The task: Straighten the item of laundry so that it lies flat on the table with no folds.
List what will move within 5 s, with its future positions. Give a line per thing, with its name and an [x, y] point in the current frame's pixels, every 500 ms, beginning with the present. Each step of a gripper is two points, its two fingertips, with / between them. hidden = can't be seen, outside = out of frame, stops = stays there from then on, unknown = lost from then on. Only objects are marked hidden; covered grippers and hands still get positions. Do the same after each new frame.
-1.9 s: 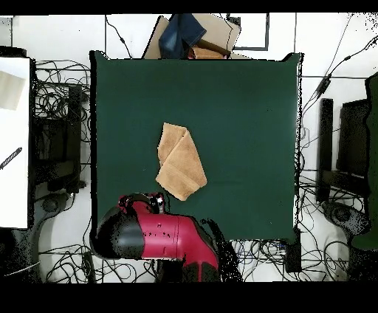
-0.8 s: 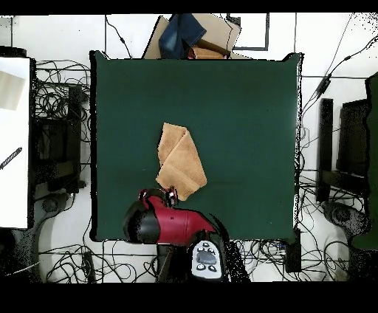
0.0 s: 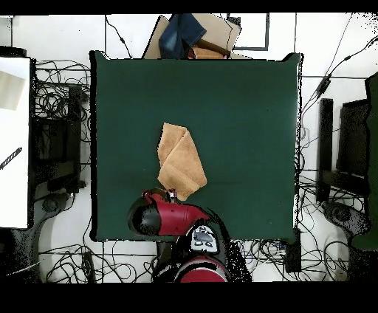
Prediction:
tan towel: [181, 162] [182, 162] [183, 161] [184, 159] [184, 156] [184, 156] [184, 156] [184, 156] [186, 154] [193, 152] [193, 151]
robot gripper: [158, 190]/[171, 188] [160, 185]/[171, 184] [162, 182]/[174, 182] [162, 178]/[174, 177] [163, 174]/[174, 173] [163, 172]/[174, 172] [166, 172]/[172, 172] [165, 171]/[169, 170] [167, 168]/[171, 167] [171, 164]/[175, 163] [170, 163]/[177, 162]

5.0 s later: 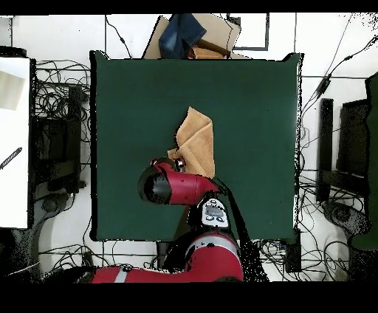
robot gripper: [170, 163]/[177, 162] [165, 161]/[178, 161] [165, 156]/[178, 155] [170, 145]/[183, 145] [176, 140]/[189, 141] [184, 144]/[196, 145] [187, 147]/[198, 147] [190, 147]/[197, 148] [191, 147]/[194, 148] [188, 147]/[192, 147] [187, 146]/[190, 147]

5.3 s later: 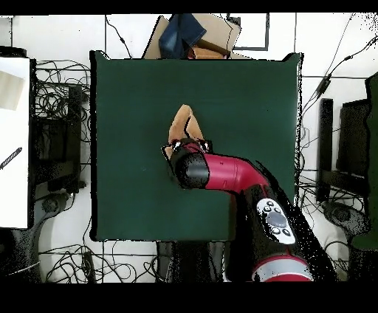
tan towel: [186, 147] [188, 148] [194, 151] [198, 152] [199, 151] [204, 149] [209, 146] stops
robot gripper: [187, 146]/[191, 146] [194, 146]/[197, 147] [201, 152]/[204, 150] [207, 153]/[208, 150] [211, 150]/[212, 147] [219, 146]/[221, 142] [228, 146]/[229, 142] [230, 146]/[231, 142] [226, 145]/[227, 140] [224, 147]/[226, 138] [207, 150]/[208, 138]

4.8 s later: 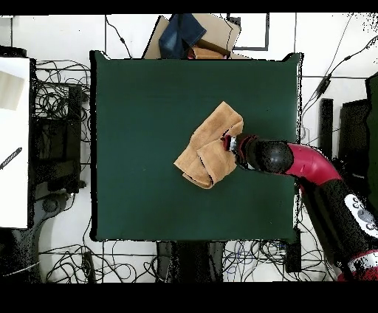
robot gripper: [224, 148]/[226, 136] [190, 153]/[190, 140] [164, 158]/[168, 146] [175, 157]/[184, 148] [183, 155]/[195, 151] [184, 156]/[196, 154] [186, 154]/[199, 152] [184, 152]/[196, 151] [182, 154]/[194, 152] [176, 157]/[188, 155] [171, 162]/[183, 161]

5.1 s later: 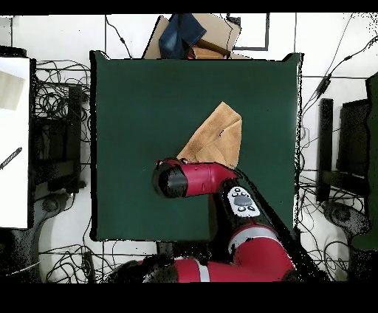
tan towel: [211, 146] [211, 146] [211, 146] [210, 147] [210, 147] [210, 147] [209, 147] [208, 148] [206, 148] [194, 149] [165, 149]
robot gripper: [170, 163]/[182, 161] [171, 162]/[184, 161] [173, 164]/[185, 162] [171, 165]/[182, 164] [171, 166]/[180, 164] [173, 166]/[177, 165] [172, 166]/[175, 165] [171, 166]/[174, 165] [168, 166]/[172, 166] [158, 164]/[161, 165] [128, 161]/[132, 162]

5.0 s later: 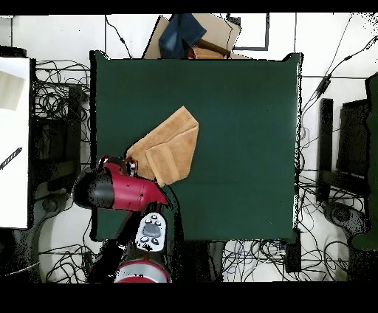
robot gripper: [128, 161]/[132, 162] [121, 159]/[125, 161] [121, 157]/[134, 159] [124, 157]/[137, 160] [130, 159]/[142, 162] [144, 161]/[157, 163] [158, 158]/[170, 160] [168, 157]/[180, 159] [174, 153]/[186, 156] [176, 146]/[188, 149] [174, 151]/[186, 154]

